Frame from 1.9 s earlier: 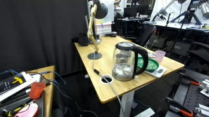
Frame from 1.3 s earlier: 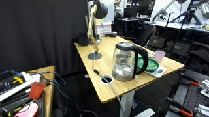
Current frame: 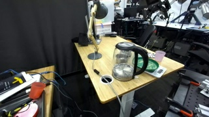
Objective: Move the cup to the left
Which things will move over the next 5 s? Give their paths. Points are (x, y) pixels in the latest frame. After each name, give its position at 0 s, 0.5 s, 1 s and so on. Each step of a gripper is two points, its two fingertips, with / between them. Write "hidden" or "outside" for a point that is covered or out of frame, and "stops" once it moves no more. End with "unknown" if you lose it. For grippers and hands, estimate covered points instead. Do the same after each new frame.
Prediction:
gripper: (166, 18)/(153, 24) (163, 25)/(150, 29) (156, 33)/(144, 37) (156, 33)/(143, 36) (150, 41)/(138, 42) (143, 41)/(133, 41) (143, 46)/(133, 46) (143, 49)/(133, 50) (143, 52)/(135, 52) (140, 52)/(137, 52) (138, 51)/(137, 51)

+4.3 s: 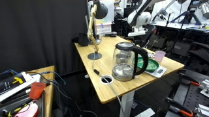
teal plastic cup: (140, 53) (140, 52) (139, 49) (134, 38) (127, 37) (122, 41) (122, 42) (119, 43) (111, 49) (107, 56) (105, 59)
gripper: (141, 52)/(136, 53) (138, 51)/(137, 51) (137, 49)/(137, 49) (130, 35)/(130, 35) (123, 34)/(123, 34) (118, 38)/(117, 38) (118, 38)/(118, 38) (117, 39)/(116, 39) (105, 48)/(105, 48) (102, 56)/(102, 56) (101, 58)/(100, 59)

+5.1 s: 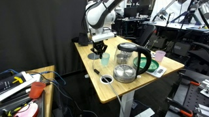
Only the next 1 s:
gripper: (101, 59)/(101, 59) (104, 59)/(101, 60) (103, 46)/(94, 47)

